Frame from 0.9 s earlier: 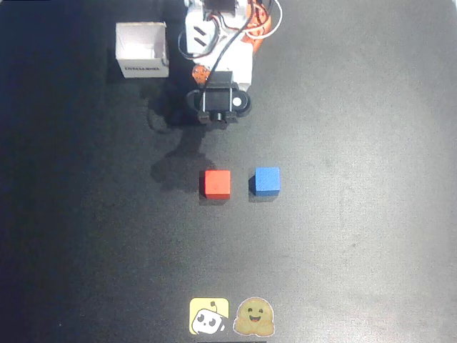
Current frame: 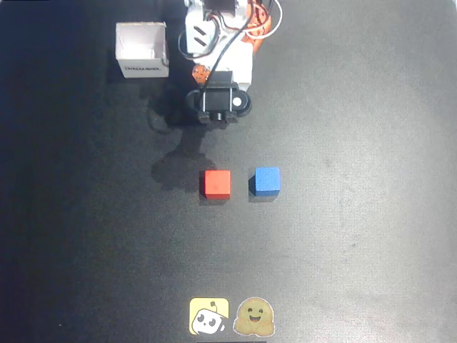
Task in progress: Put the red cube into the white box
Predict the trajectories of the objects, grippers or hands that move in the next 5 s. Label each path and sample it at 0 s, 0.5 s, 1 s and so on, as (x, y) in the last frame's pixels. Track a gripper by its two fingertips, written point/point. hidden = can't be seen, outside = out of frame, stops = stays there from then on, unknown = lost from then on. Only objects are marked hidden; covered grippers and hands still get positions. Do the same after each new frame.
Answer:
red cube: (218, 184) (218, 184) hidden hidden (218, 184) (218, 184) hidden hidden (225, 184) (212, 166) (179, 120)
white and orange gripper: (216, 112)/(224, 112) (211, 129)/(219, 130) (211, 147)/(220, 148) (215, 166)/(225, 166) (204, 174)/(217, 175) (189, 179)/(213, 182) (197, 188)/(227, 189) (204, 190)/(234, 191) (210, 189)/(237, 189) (200, 168)/(224, 172) (168, 118)/(190, 130)

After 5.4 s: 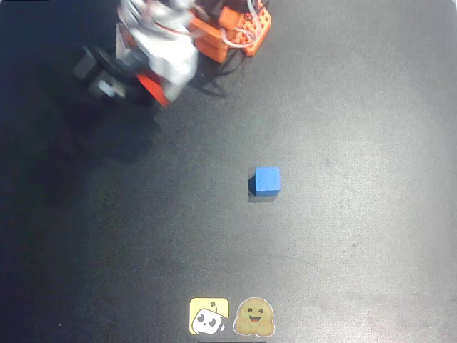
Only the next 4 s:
red cube: (155, 87) (138, 51) (136, 34) (143, 49) hidden (145, 51) stops
white and orange gripper: (145, 81)/(166, 99) (132, 42)/(144, 63) (130, 23)/(136, 43) (122, 30)/(132, 40) (140, 97)/(149, 102) (225, 122)/(233, 123) (233, 118)/(241, 117) (235, 112)/(242, 111) (232, 113)/(241, 112)

